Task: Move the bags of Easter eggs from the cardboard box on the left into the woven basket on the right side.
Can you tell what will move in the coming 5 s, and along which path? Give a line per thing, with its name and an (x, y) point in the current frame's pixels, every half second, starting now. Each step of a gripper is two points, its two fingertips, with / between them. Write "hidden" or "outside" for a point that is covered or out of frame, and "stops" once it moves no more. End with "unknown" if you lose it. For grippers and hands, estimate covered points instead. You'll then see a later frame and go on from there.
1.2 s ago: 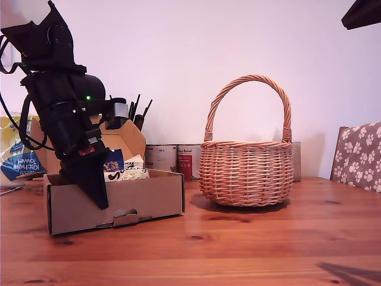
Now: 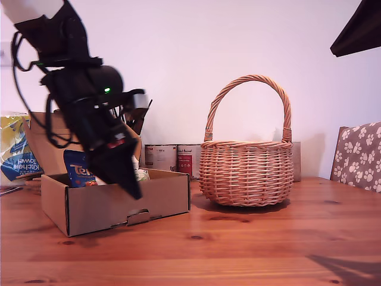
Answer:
white and green chocolate egg bag: (124, 191) (124, 191) (124, 191) (124, 191) (124, 191) (124, 190) (124, 184) (126, 151) (154, 83) (218, 72) (238, 104)
blue Terry's chocolate egg bag: (95, 176) (95, 176) (95, 176) (95, 176) (94, 177) (91, 176) stops
robot's left gripper: (131, 202)/(138, 201) (134, 161)/(142, 158) (110, 125)/(116, 123) (137, 106)/(153, 106) (139, 168)/(155, 174) (133, 190)/(150, 197) (136, 193)/(142, 195) (138, 174)/(142, 174) (162, 76)/(166, 72) (236, 51)/(242, 48) (248, 99)/(255, 99)
robot's right gripper: (332, 52)/(333, 53) (329, 62)/(330, 62) (329, 63)/(329, 64) (329, 63)/(329, 64) (329, 63)/(329, 64) (329, 63)/(329, 64) (329, 63)/(329, 63) (329, 63)/(329, 63) (328, 63)/(329, 63) (332, 61)/(333, 61) outside

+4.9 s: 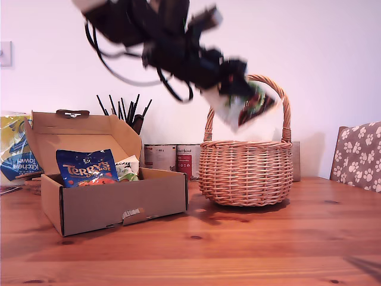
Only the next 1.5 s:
white and green chocolate egg bag: (238, 102) (238, 110) (236, 139) (238, 162)
robot's left gripper: (249, 91)/(256, 90) (247, 101)/(254, 101) (242, 96)/(261, 98) (235, 88)/(238, 88)
robot's right gripper: outside outside outside (354, 2)/(354, 3)

